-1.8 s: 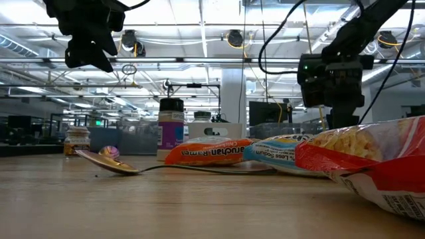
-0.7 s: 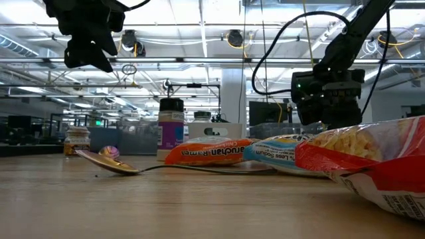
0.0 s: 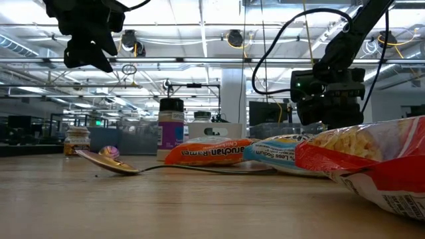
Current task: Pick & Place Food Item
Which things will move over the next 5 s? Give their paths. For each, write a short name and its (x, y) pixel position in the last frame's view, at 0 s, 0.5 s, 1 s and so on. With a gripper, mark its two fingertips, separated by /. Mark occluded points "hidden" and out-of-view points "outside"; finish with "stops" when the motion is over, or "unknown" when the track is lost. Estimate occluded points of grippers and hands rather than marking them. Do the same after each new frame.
orange taco mix packet: hidden hidden hidden hidden hidden (323, 119) (311, 103) (287, 83) (261, 65) (240, 47) (232, 36)
robot's left gripper: (111, 72)/(115, 56) (111, 73)/(115, 56) (111, 73)/(115, 56) (111, 72)/(115, 56) (116, 75)/(120, 60) (119, 77)/(123, 63) (119, 77)/(123, 63) (133, 64)/(136, 47) (160, 44)/(163, 27) (205, 17)/(206, 1) (228, 10)/outside
robot's right gripper: (344, 157)/(344, 161) (344, 160)/(344, 160) (345, 160)/(345, 160) (341, 154)/(341, 154) (346, 131)/(346, 131) (327, 96)/(327, 96) (312, 80)/(312, 80) (294, 61)/(294, 61) (267, 43)/(267, 43) (247, 20)/(247, 20) (236, 10)/(236, 10)

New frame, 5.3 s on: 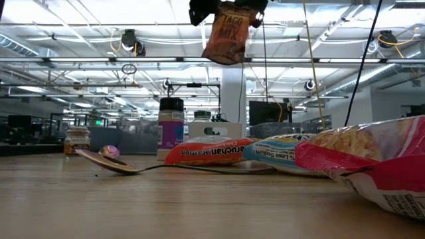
orange taco mix packet: (229, 34) (224, 29) (226, 32) (227, 32) (227, 33) (227, 33) (225, 31) (216, 22) (209, 21) (204, 31) (205, 48)
robot's left gripper: (227, 11)/outside (226, 15)/outside (226, 17)/(226, 1) (226, 15)/(226, 5) (226, 8)/(226, 8) (226, 7)/(226, 7) (225, 3)/(225, 3) outside outside (201, 13)/(201, 13) (199, 33)/(199, 33)
robot's right gripper: (234, 8)/(234, 8) (230, 2)/(230, 2) (231, 2)/(231, 2) (230, 3)/(230, 3) (231, 2)/(231, 2) (230, 2)/(230, 2) outside/(225, 11) outside/(229, 4) outside/(232, 8) outside/(245, 15) (256, 17)/(259, 34)

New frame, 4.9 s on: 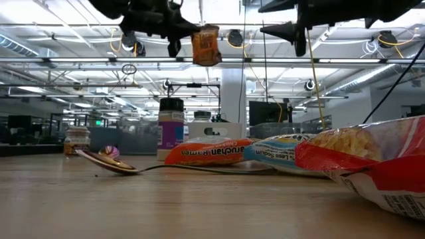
orange taco mix packet: (206, 45) (197, 64) (203, 74) (208, 85) (208, 100) (209, 107) (210, 114) (212, 121) (215, 123) (217, 129) (218, 127)
robot's left gripper: (199, 29)/(199, 29) (192, 48)/(192, 48) (204, 61)/(204, 60) (206, 70)/(206, 70) (206, 83)/(206, 83) (207, 94)/(207, 93) (210, 100)/(210, 100) (210, 106)/(210, 106) (211, 109)/(211, 109) (213, 116)/(213, 116) (215, 114)/(216, 113)
robot's right gripper: (256, 15)/(259, 32) (253, 23)/(257, 39) (249, 29)/(253, 44) (248, 25)/(251, 40) (250, 32)/(253, 47) (251, 38)/(255, 52) (252, 40)/(256, 54) (253, 41)/(256, 55) (253, 41)/(256, 55) (253, 43)/(257, 57) (253, 45)/(257, 59)

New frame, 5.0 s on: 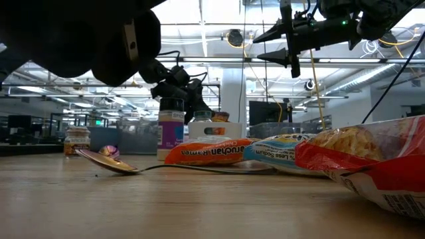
robot's left gripper: (215, 114)/(216, 113) (216, 114)/(216, 113) (215, 116)/(216, 113) (214, 117)/(216, 111) (210, 90)/(212, 84) (198, 37)/(199, 30) (155, 14)/(156, 4) (103, 18)/(102, 6) (104, 70)/(103, 58) (127, 98)/(129, 87) (114, 124)/(117, 116)
robot's right gripper: (253, 45)/(257, 59) (253, 45)/(257, 59) (253, 46)/(257, 59) (253, 46)/(257, 60) (253, 45)/(257, 58) (253, 37)/(256, 51) (253, 37)/(256, 50) (253, 43)/(257, 56) (248, 36)/(252, 51) (247, 29)/(249, 47) (248, 25)/(249, 44)

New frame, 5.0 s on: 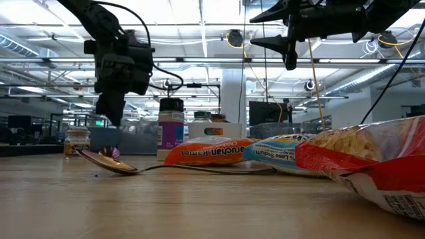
robot's left gripper: (114, 124)/(117, 116) (107, 131)/(109, 123) (104, 138)/(106, 130) (110, 124)/(112, 117) (106, 76)/(111, 67) (89, 70)/(99, 58) (80, 97)/(96, 86) (88, 131)/(105, 122) (93, 144)/(110, 138) (93, 146)/(108, 142) (96, 146)/(111, 143)

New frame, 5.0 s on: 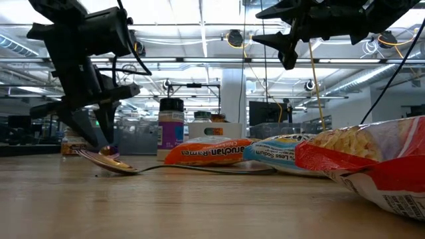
pink foil-wrapped egg: (109, 153) (109, 153) (119, 153) (129, 153) (122, 152) (125, 116) (143, 50) (175, 20) (198, 22) (209, 29) (215, 33)
small spread jar: (74, 141) (74, 141) (74, 141) (90, 141) (97, 141) stops
robot's left gripper: (96, 146)/(111, 143) (98, 153)/(112, 150) (109, 158)/(122, 154) (116, 155)/(118, 155) (114, 152)/(115, 152) (121, 116)/(122, 115) (139, 44)/(139, 43) (174, 16)/(174, 15) (211, 22)/(211, 22) (214, 34)/(214, 34) (213, 35)/(214, 34)
robot's right gripper: (253, 20)/(251, 40) (253, 20)/(251, 40) (253, 21)/(251, 41) (253, 21)/(251, 41) (253, 21)/(251, 41) (253, 22)/(251, 41) (251, 7)/(248, 28) (246, 4)/(243, 26) (231, 18)/(229, 39) (229, 24)/(228, 46) (228, 33)/(228, 54)

